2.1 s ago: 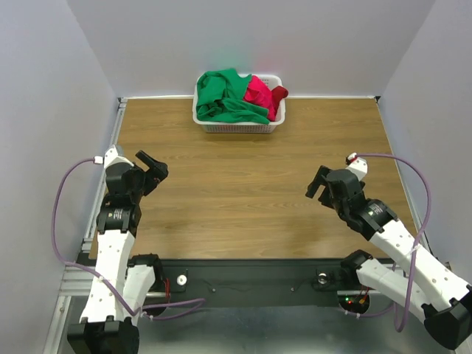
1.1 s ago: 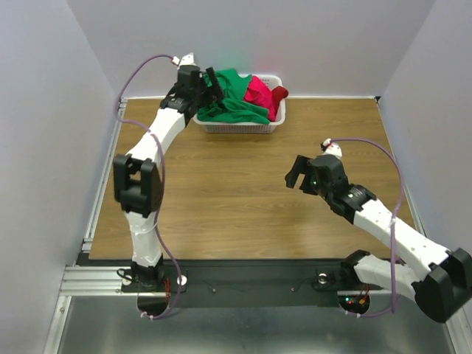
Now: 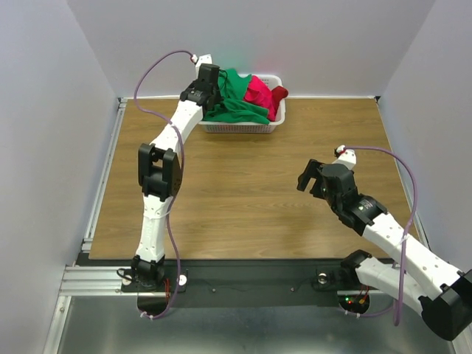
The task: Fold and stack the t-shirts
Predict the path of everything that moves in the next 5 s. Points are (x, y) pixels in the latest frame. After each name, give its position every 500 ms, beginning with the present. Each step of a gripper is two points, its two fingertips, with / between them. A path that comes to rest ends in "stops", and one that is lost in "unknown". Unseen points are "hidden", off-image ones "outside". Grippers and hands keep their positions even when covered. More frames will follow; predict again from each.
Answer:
green t-shirt: (227, 99) (238, 106) (251, 143) (252, 215) (252, 225) (252, 225) (252, 225) (252, 225) (255, 220) (252, 187) (252, 146)
left gripper: (219, 88)/(221, 94) (237, 62)/(238, 67) (252, 64)/(255, 70) (266, 144)/(277, 154) (211, 183)/(236, 203) (213, 216)/(238, 241) (236, 245)/(252, 277) (242, 271)/(247, 282) (244, 261)/(246, 266) (206, 184)/(210, 191) (154, 105)/(158, 113)
right gripper: (300, 189)/(313, 194) (304, 198)/(317, 203) (309, 201)/(322, 206) (309, 205)/(323, 210) (286, 212)/(301, 215) (272, 213)/(284, 216) (281, 209)/(286, 212) (286, 205)/(289, 207) (296, 188)/(298, 191) (324, 149)/(326, 153) (363, 108)/(366, 114)

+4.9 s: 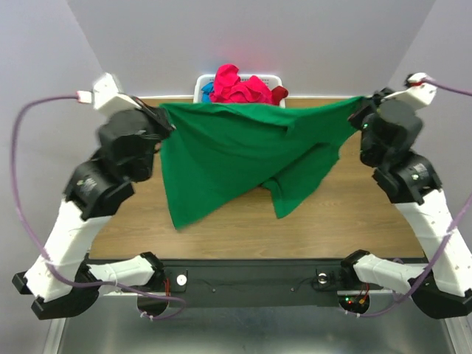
green t-shirt: (247, 151) (269, 125) (246, 155) (264, 125) (258, 171) (258, 171) (258, 172) (258, 173) (257, 175) (259, 182) (260, 185)
left gripper: (164, 111)/(169, 119) (115, 85)/(117, 89) (178, 72)/(179, 77) (143, 120)/(146, 126) (169, 187)/(192, 206) (179, 189)/(194, 203) (183, 193)/(192, 204) (182, 198)/(188, 206) (182, 204)/(184, 208) (180, 209)/(181, 212) (180, 211)/(181, 214)
right gripper: (351, 117)/(354, 122) (409, 77)/(409, 83) (325, 81)/(326, 86) (382, 113)/(383, 118) (316, 218)/(330, 223) (296, 227)/(312, 230) (284, 235)/(299, 236) (290, 233)/(299, 236) (295, 232)/(299, 235) (309, 249)/(312, 252) (313, 247)/(316, 250)

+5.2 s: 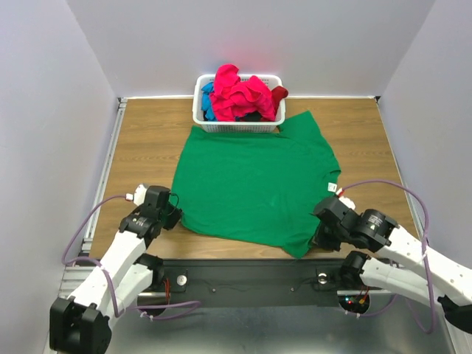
green t-shirt: (260, 185) (260, 177) (260, 170) stops
left gripper: (181, 210)/(181, 214) (186, 191)/(187, 194) (188, 173)/(188, 177) (185, 155)/(191, 164) (182, 142)/(197, 159) (178, 150)/(192, 168) (173, 157)/(188, 176) (171, 154)/(188, 174) (173, 147)/(191, 168) (174, 145)/(195, 167) (176, 144)/(197, 166)
right gripper: (312, 240)/(315, 243) (306, 206)/(309, 209) (306, 181)/(309, 184) (303, 171)/(310, 174) (293, 165)/(309, 170) (286, 164)/(306, 171) (279, 163)/(302, 173) (279, 154)/(300, 166) (282, 160)/(301, 171) (281, 171)/(299, 180) (285, 176)/(304, 185)

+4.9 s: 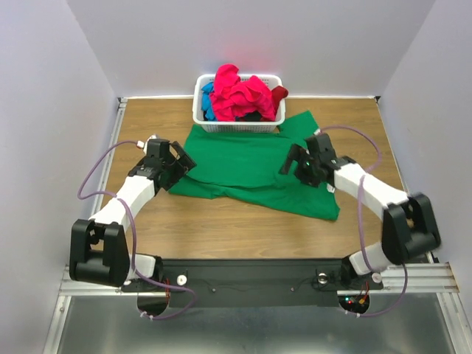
green t-shirt: (260, 167) (260, 168) (259, 174) (256, 183) (254, 190) stops
left gripper: (174, 143)/(195, 165) (181, 146)/(201, 167) (180, 156)/(198, 176) (172, 169)/(189, 186) (168, 174)/(185, 189) (172, 142)/(188, 160) (171, 120)/(185, 136) (176, 135)/(183, 145) (179, 146)/(181, 149) (180, 150)/(181, 153) (180, 151)/(182, 154)
right gripper: (282, 173)/(301, 181) (297, 191)/(316, 202) (306, 201)/(325, 215) (311, 203)/(331, 219) (312, 199)/(333, 216) (305, 165)/(321, 175) (303, 130)/(315, 134) (304, 127)/(316, 131) (301, 127)/(313, 130) (297, 126)/(310, 130) (297, 127)/(304, 130)

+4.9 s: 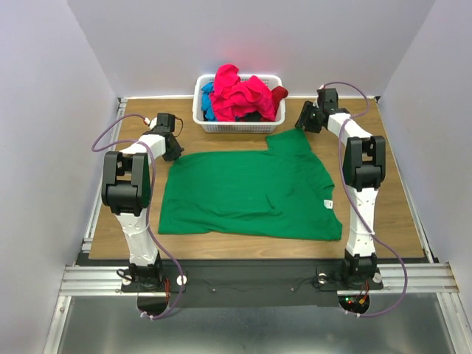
green t-shirt: (254, 190) (254, 190) (254, 192) (254, 197) (253, 203) stops
left gripper: (180, 150)/(181, 153) (181, 151)/(182, 154) (183, 156)/(184, 159) (179, 164)/(180, 167) (175, 173)/(176, 176) (171, 178)/(174, 183) (165, 171)/(177, 182) (169, 167)/(185, 182) (180, 167)/(195, 184) (187, 167)/(201, 186) (187, 167)/(201, 185)
right gripper: (297, 126)/(305, 130) (296, 128)/(299, 130) (302, 134)/(305, 136) (311, 153)/(314, 155) (320, 171)/(323, 174) (326, 187)/(331, 191) (324, 195)/(338, 206) (309, 197)/(328, 207) (292, 200)/(312, 207) (281, 198)/(300, 202) (282, 184)/(299, 187)

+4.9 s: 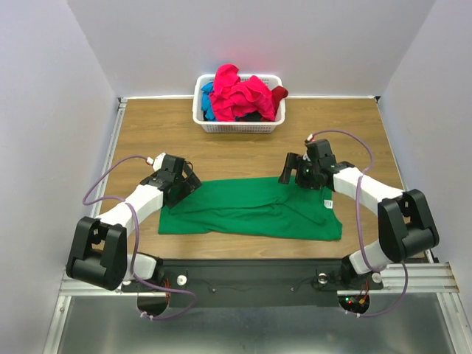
green t-shirt: (252, 206) (252, 206) (251, 209) (251, 209) (254, 203) (263, 198) (270, 197) (272, 194) (275, 191) stops
left gripper: (187, 166)/(201, 184) (187, 169)/(201, 187) (187, 170)/(200, 188) (186, 170)/(200, 188) (196, 172)/(208, 192) (217, 188)/(232, 211) (231, 205)/(249, 230) (224, 205)/(240, 231) (218, 206)/(231, 231) (221, 216)/(231, 236) (226, 231)/(232, 242)
right gripper: (282, 181)/(299, 184) (282, 195)/(301, 198) (274, 215)/(294, 215) (279, 211)/(300, 214) (283, 197)/(300, 200) (287, 173)/(300, 174) (284, 167)/(297, 166) (276, 194)/(292, 193) (268, 221)/(286, 219) (269, 248)/(284, 247) (274, 259)/(283, 260)

